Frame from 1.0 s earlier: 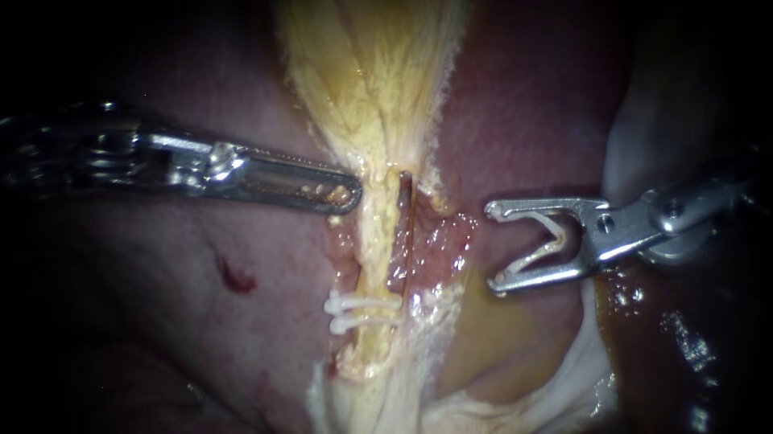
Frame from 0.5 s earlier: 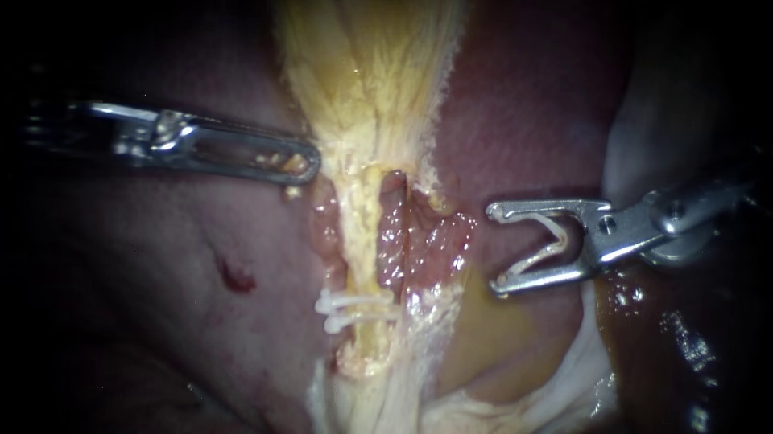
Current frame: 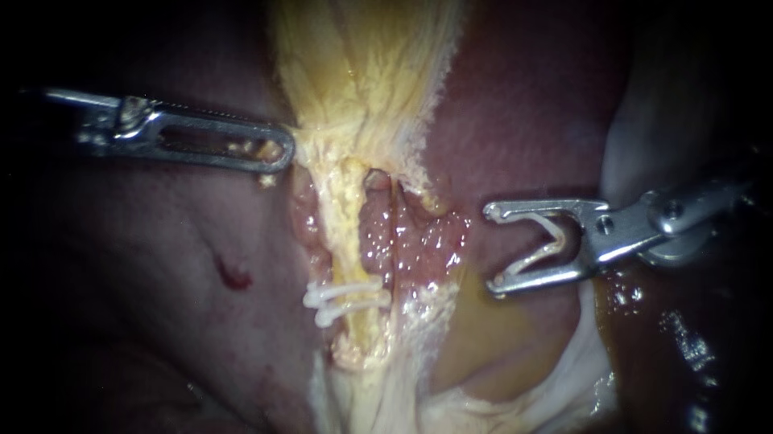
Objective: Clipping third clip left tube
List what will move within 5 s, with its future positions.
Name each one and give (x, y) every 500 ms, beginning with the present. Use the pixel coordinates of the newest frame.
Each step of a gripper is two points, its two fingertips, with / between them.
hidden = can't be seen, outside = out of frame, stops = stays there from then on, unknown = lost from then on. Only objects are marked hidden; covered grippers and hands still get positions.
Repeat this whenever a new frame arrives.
white surgical clip: (530, 246) (494, 248) (457, 249) (420, 251) (396, 258) (359, 277) (330, 281) (330, 272) (341, 240) (335, 246) (329, 252)
pale yellow duct: (350, 259) (351, 260) (352, 261) (353, 262) (350, 262) (341, 262) (335, 263) (339, 262) (358, 258) stops
right gripper: (486, 211)/(488, 288) (451, 214)/(451, 288) (416, 217)/(415, 287) (382, 221)/(378, 287) (360, 227)/(354, 296) (330, 246)/(320, 320) (284, 260)/(289, 323) (281, 251)/(290, 312) (297, 221)/(306, 277) (291, 225)/(297, 282) (285, 229)/(287, 287)

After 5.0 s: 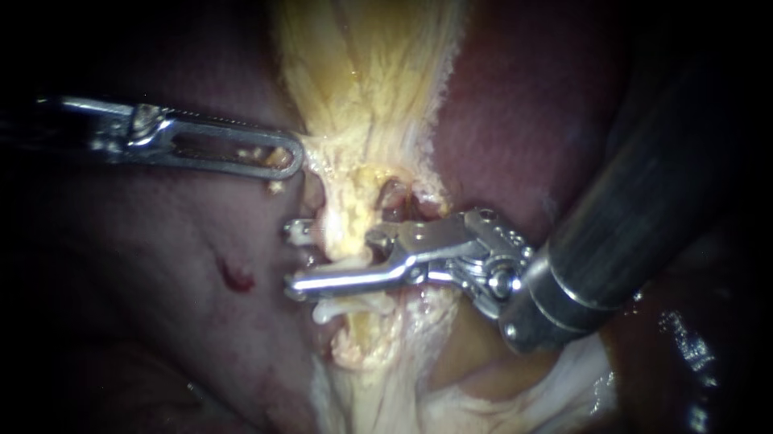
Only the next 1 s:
white surgical clip: (329, 252) (340, 244) (343, 246)
right gripper: (285, 229)/(287, 287) (298, 221)/(296, 270) (302, 234)/(300, 261)

